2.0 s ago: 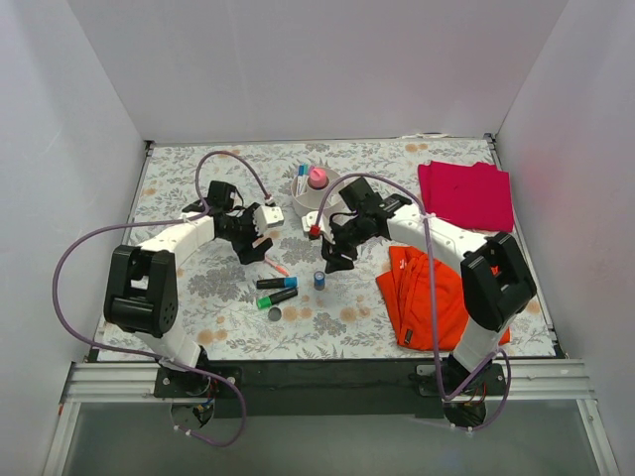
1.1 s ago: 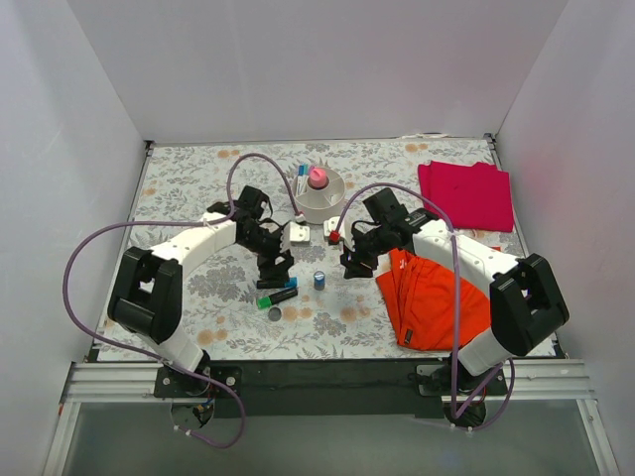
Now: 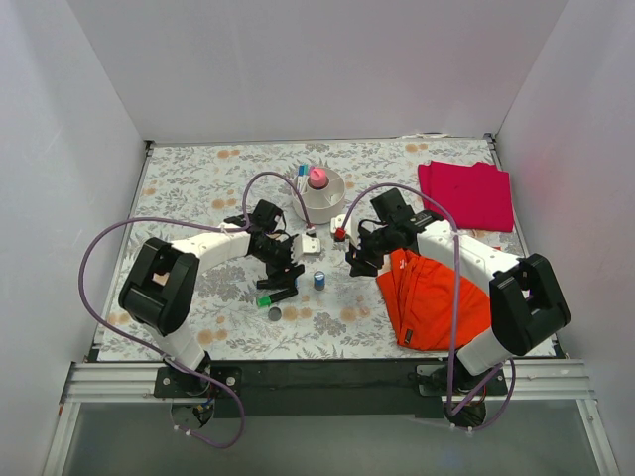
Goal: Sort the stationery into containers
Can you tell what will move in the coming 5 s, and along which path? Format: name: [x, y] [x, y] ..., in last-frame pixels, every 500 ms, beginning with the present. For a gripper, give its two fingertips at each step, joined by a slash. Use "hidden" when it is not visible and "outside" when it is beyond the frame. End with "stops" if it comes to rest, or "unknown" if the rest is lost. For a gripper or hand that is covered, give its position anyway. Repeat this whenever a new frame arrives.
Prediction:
blue-capped black highlighter: [277, 283] [279, 278] [288, 262] [303, 203] [314, 175] [314, 177] [314, 192] [319, 203] stops
robot's left gripper: [293, 270]/[295, 286] [296, 271]/[297, 279] [308, 253]/[309, 261] [320, 184]/[324, 192] [326, 159]/[331, 166] [324, 163]/[330, 170] [321, 177]/[327, 185] [296, 144]/[319, 174] [234, 230]/[255, 254] [158, 248]/[197, 247] [131, 255]/[169, 242]
robot's right gripper: [350, 274]/[350, 259] [352, 270]/[353, 256] [357, 243]/[360, 228] [362, 234]/[366, 221] [363, 232]/[368, 220] [364, 236]/[369, 224] [365, 237]/[370, 225] [364, 236]/[369, 224] [351, 230]/[354, 216] [282, 279]/[280, 266] [269, 294]/[268, 280]

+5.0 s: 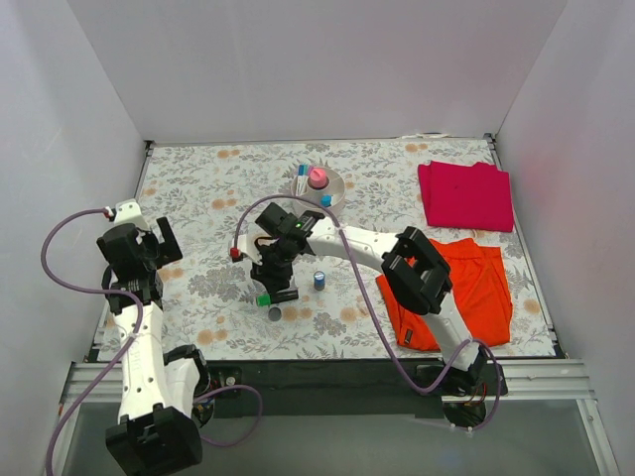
green-capped black highlighter: [277, 297] [277, 297] [277, 297] [277, 297] [277, 297] [278, 297] [285, 265] [302, 219] [321, 192] [313, 183] [306, 182]
robot's left gripper: [130, 255]/[169, 242] [130, 257]/[169, 244] [132, 256]/[172, 244] [134, 255]/[173, 245] [135, 257]/[175, 247] [136, 258]/[175, 248] [142, 253]/[182, 245] [174, 223]/[208, 223] [180, 214]/[212, 214] [180, 217]/[211, 218] [180, 219]/[211, 220]
robot's right gripper: [269, 294]/[268, 280] [261, 307]/[259, 291] [259, 304]/[259, 290] [258, 304]/[257, 288] [260, 304]/[260, 289] [263, 306]/[262, 296] [269, 302]/[269, 294] [292, 175]/[295, 167] [307, 193]/[311, 187] [297, 173]/[302, 165] [292, 171]/[298, 164]

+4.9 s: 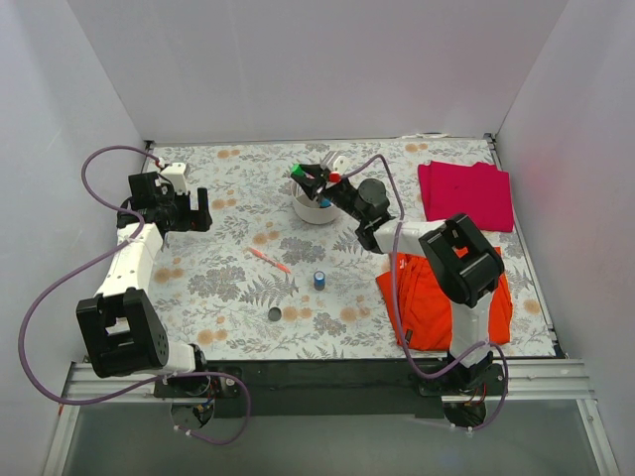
green-capped black highlighter: [307, 181] [304, 185] [304, 190] [307, 202] [307, 202] [307, 202] [307, 202] hidden hidden hidden [307, 202]
blue glue stick: [319, 281] [319, 281] [319, 281] [319, 281] [319, 281] [319, 281] [319, 281] [310, 277] [293, 271] [277, 283] [276, 300]
robot's left gripper: [180, 219]/[211, 220] [181, 223]/[212, 224] [181, 227]/[213, 228] [188, 223]/[219, 228] [208, 231]/[236, 244] [208, 225]/[237, 235] [212, 229]/[240, 239] [214, 232]/[243, 243] [214, 244]/[243, 254] [195, 256]/[229, 260] [186, 254]/[221, 256]
robot's right gripper: [293, 172]/[298, 165] [291, 177]/[297, 170] [290, 183]/[298, 174] [293, 186]/[306, 166] [321, 276]/[318, 256] [323, 294]/[319, 278] [317, 284]/[313, 266] [318, 283]/[316, 270] [309, 273]/[307, 264] [277, 298]/[273, 289] [274, 310]/[269, 301]

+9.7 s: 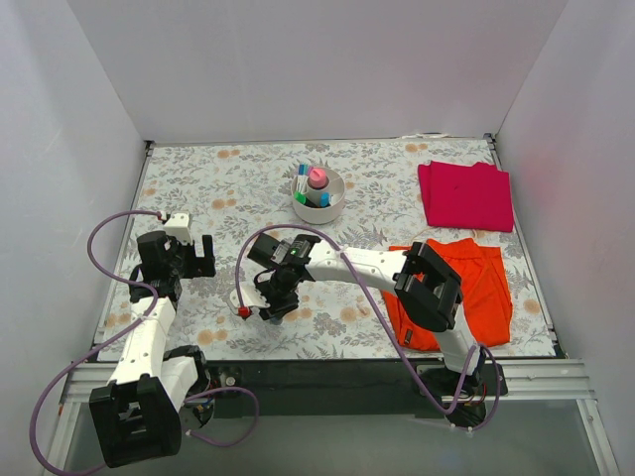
blue glue stick: [276, 314] hidden hidden hidden [337, 164] [338, 180] [336, 191] [335, 196] stops
round grey cap: [276, 318] hidden hidden hidden [336, 168] [337, 184] [336, 191] hidden hidden hidden hidden
robot's left gripper: [179, 257]/[214, 257] [181, 258]/[215, 258] [198, 249]/[229, 253] [210, 225]/[238, 231] [212, 228]/[239, 233] [212, 231]/[239, 236] [212, 231]/[239, 236] [213, 228]/[240, 235] [228, 217]/[237, 241] [267, 236]/[263, 259] [276, 249]/[272, 264]
robot's right gripper: [277, 318]/[271, 311] [277, 315]/[272, 307] [283, 263]/[280, 253] [332, 140]/[335, 130] [341, 163]/[344, 155] [337, 180]/[341, 173] [333, 189]/[336, 182] [337, 199]/[342, 188] [352, 220]/[357, 208] [363, 257]/[367, 247] [365, 251]/[367, 245]

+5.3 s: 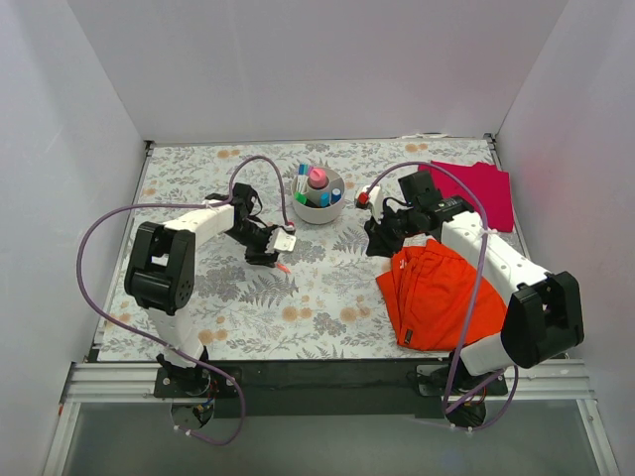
thin orange pen: [269, 261] [272, 264] [278, 268] [288, 273] [295, 275] [296, 275] [295, 275] [290, 275] [285, 276] stops
robot's left gripper: [279, 254]/[275, 267] [278, 265]/[277, 269] [287, 271]/[287, 274] [297, 275]/[297, 277] [303, 272]/[304, 274] [304, 272]/[304, 274] [302, 272]/[302, 274] [295, 273]/[296, 276] [293, 272]/[294, 275] [291, 269]/[292, 272] [291, 275]/[292, 278]
robot's right gripper: [366, 252]/[369, 246] [368, 253]/[370, 246] [367, 299]/[369, 293] [362, 299]/[365, 296] [362, 307]/[367, 302] [360, 310]/[367, 305] [355, 308]/[361, 304] [358, 306]/[361, 304] [343, 297]/[344, 296] [334, 292]/[335, 286] [344, 298]/[345, 287]

